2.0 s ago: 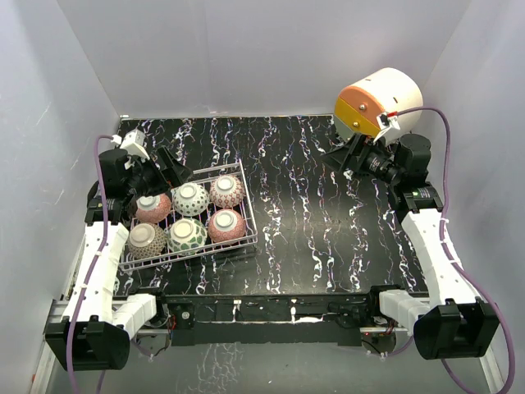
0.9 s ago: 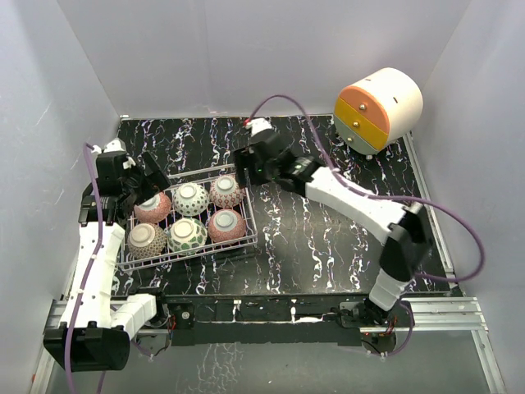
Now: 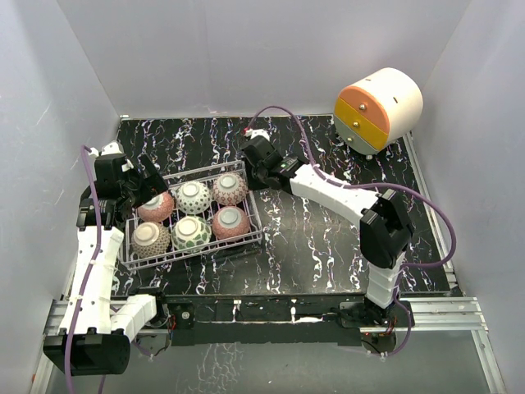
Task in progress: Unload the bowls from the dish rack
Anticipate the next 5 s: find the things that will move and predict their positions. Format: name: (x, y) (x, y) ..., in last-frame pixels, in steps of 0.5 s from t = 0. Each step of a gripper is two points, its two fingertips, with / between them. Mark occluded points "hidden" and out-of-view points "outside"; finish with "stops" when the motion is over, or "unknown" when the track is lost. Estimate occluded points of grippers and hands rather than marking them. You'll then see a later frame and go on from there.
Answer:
wire dish rack: (192, 215) (222, 205) (253, 195) stops
green leaf-patterned bowl: (191, 233) (222, 222) (254, 209) stops
brown lattice-patterned bowl: (150, 239) (182, 227) (213, 213) (213, 213) stops
pink bowl: (155, 206) (186, 194) (220, 182) stops
white dotted bowl: (194, 198) (224, 187) (256, 177) stops
red-and-white patterned bowl: (230, 189) (259, 180) (291, 173) stops
pink bowl: (231, 223) (262, 213) (292, 205) stops
robot's left gripper: (136, 197)/(164, 181) (137, 197)/(165, 181) (151, 200)/(176, 186) (162, 207)/(186, 195) (167, 197)/(189, 188) (183, 190)/(188, 189) (188, 189)/(188, 189) (188, 187)/(189, 186) stops
robot's right gripper: (250, 183)/(252, 183) (286, 173)/(288, 173) (308, 162)/(322, 163) (306, 167)/(323, 168) (309, 168)/(319, 169) (314, 169)/(316, 169) (313, 169)/(315, 170) (309, 162)/(310, 162) (301, 158)/(320, 160) (311, 166)/(313, 167) (313, 168)/(315, 168)

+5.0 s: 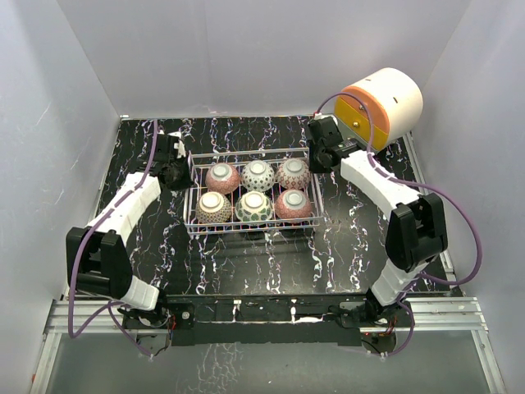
wire dish rack: (253, 193) (251, 183) (249, 168) (252, 155) stops
green leaf-patterned bowl: (254, 209) (252, 198) (250, 184) (253, 169) stops
brown lattice-patterned bowl: (213, 209) (212, 198) (212, 182) (216, 167) stops
pink bowl: (222, 178) (221, 169) (221, 155) (226, 142) stops
white dotted bowl: (258, 176) (256, 167) (255, 154) (258, 141) (258, 140) (258, 140) (258, 140) (258, 140) hidden hidden hidden
red-and-white patterned bowl: (293, 174) (291, 165) (290, 153) (291, 141) (291, 140) hidden hidden (291, 140) stops
pink bowl: (293, 206) (290, 197) (288, 182) (290, 169) stops
robot's left gripper: (189, 184)/(190, 184) (189, 173)/(190, 173) (190, 159)/(191, 159) (194, 144)/(195, 144) (184, 150)/(206, 144) (186, 160)/(203, 154) (193, 164)/(203, 160) (189, 176)/(208, 170) (179, 177)/(204, 169) (178, 185)/(204, 178) (178, 186)/(204, 179)
robot's right gripper: (313, 168)/(316, 168) (310, 159)/(312, 159) (308, 147)/(310, 147) (309, 134)/(311, 135) (301, 124)/(319, 126) (272, 128)/(300, 124) (259, 140)/(285, 136) (246, 153)/(270, 148) (245, 163)/(268, 158) (247, 161)/(262, 157) (247, 160)/(262, 156)

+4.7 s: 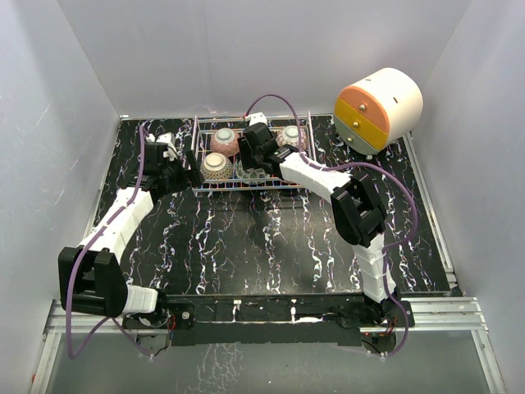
green leaf-patterned bowl: (253, 168) (253, 164) (254, 158) (256, 150) (258, 142) (257, 141) (255, 143) (250, 143) (246, 139) (227, 168) (197, 207)
robot's left gripper: (178, 186)/(204, 179) (177, 181)/(203, 174) (198, 160)/(218, 151) (216, 152)/(228, 140) (227, 150)/(233, 136) (245, 145)/(246, 133) (248, 139)/(246, 134) (247, 133)/(246, 133) (250, 140)/(250, 139) (253, 156)/(254, 156) (202, 210)/(204, 210)
robot's right gripper: (247, 161)/(262, 157) (247, 155)/(262, 152) (249, 149)/(264, 146) (252, 140)/(268, 138) (261, 126)/(276, 127) (256, 128)/(269, 130) (254, 131)/(267, 133) (256, 128)/(261, 129) (268, 132)/(280, 135) (295, 137)/(309, 140) (298, 152)/(312, 155)

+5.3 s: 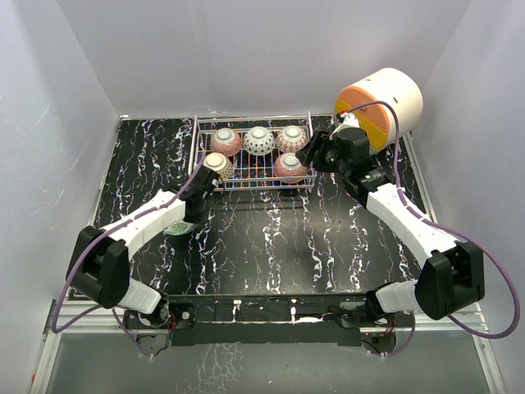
green leaf-patterned bowl: (180, 222) (177, 225) (179, 224) (179, 223) (179, 223) (180, 223) (181, 224) (186, 224) (195, 224) stops
robot's left gripper: (195, 221)/(197, 221) (191, 226)/(194, 227) (185, 220)/(207, 224) (177, 192)/(199, 185) (179, 199)/(188, 185) (178, 214)/(189, 205) (189, 222)/(202, 213) (199, 223)/(212, 215) (212, 225)/(226, 218) (206, 214)/(227, 204) (167, 209)/(187, 192)
robot's right gripper: (298, 153)/(312, 156) (301, 156)/(316, 159) (306, 156)/(323, 159) (259, 146)/(280, 144) (225, 166)/(245, 160) (227, 170)/(247, 164) (231, 172)/(251, 167) (236, 167)/(256, 162) (237, 168)/(257, 163) (218, 154)/(242, 148) (207, 164)/(227, 156)

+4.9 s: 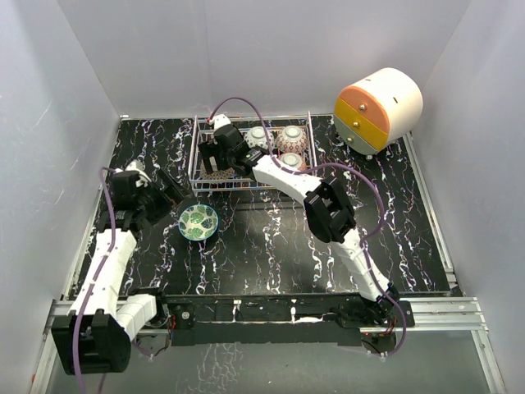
brown lattice-patterned bowl: (217, 167) (217, 167) (217, 167) (217, 167) (228, 158) (238, 148) (232, 144) (232, 147) (228, 146) (226, 148) (220, 152)
robot's left gripper: (171, 209)/(191, 192) (166, 219)/(186, 202) (168, 222)/(187, 205) (170, 218)/(189, 200) (180, 196)/(192, 179) (205, 170)/(211, 153) (217, 156)/(221, 140) (224, 144)/(222, 130) (228, 138)/(226, 132) (228, 136)/(227, 134) (226, 142)/(226, 141)
robot's right gripper: (207, 164)/(229, 156) (207, 162)/(224, 154) (207, 159)/(221, 153) (209, 158)/(223, 152) (220, 143)/(235, 138) (233, 133)/(248, 131) (229, 129)/(243, 127) (231, 132)/(243, 131) (226, 130)/(237, 130) (226, 130)/(236, 130) (249, 125)/(258, 128)

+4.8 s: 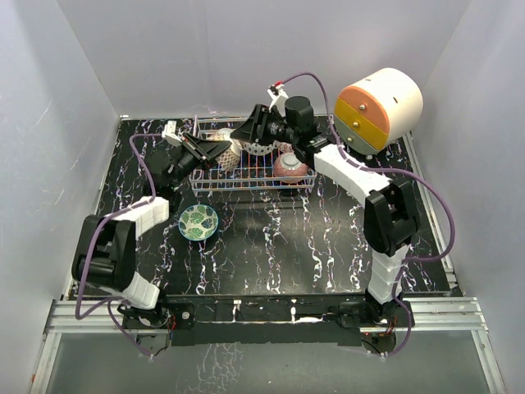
brown lattice-patterned bowl: (227, 152) (206, 153) (197, 204) (195, 219) stops
robot's left gripper: (229, 142)/(229, 141) (218, 148)/(220, 147) (210, 202)/(213, 202) (205, 222)/(208, 223) (205, 228)/(208, 229) (197, 221)/(213, 226) (203, 218)/(217, 222) (201, 216)/(225, 218) (205, 195)/(222, 186) (212, 194)/(224, 185) (212, 194)/(224, 186)
robot's right gripper: (233, 134)/(241, 135) (260, 132)/(269, 135) (264, 142)/(274, 145) (267, 147)/(278, 151) (274, 151)/(285, 154) (274, 150)/(286, 154) (274, 151)/(285, 154) (274, 145)/(289, 147) (271, 156)/(294, 153) (276, 157)/(301, 155) (282, 153)/(307, 152)

